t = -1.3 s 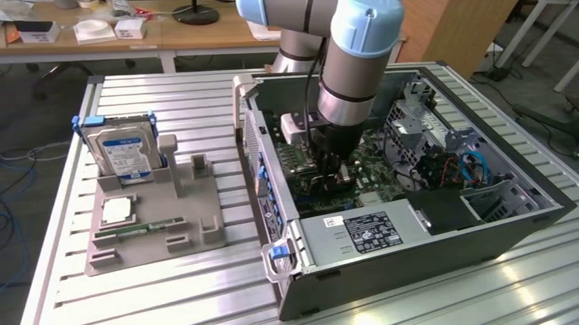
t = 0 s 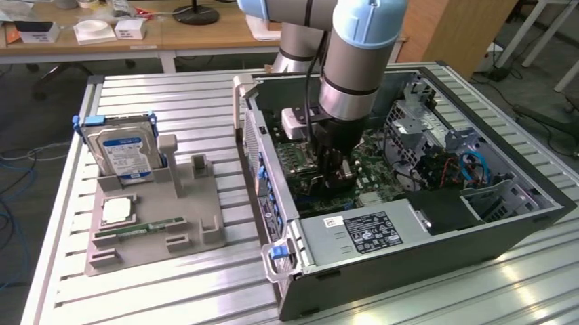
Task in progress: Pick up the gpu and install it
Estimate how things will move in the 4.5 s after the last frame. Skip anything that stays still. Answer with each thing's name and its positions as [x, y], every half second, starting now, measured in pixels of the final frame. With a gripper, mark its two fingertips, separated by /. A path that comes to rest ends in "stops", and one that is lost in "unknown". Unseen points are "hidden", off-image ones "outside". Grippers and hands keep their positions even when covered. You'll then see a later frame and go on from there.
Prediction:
gripper: [321, 181]/[326, 192] [321, 180]/[326, 191] [322, 179]/[327, 189] [322, 178]/[327, 188] [323, 177]/[327, 187] [323, 175]/[328, 185] [324, 173]/[329, 183] [324, 171]/[329, 182] [325, 170]/[330, 181] [327, 175]/[327, 176]

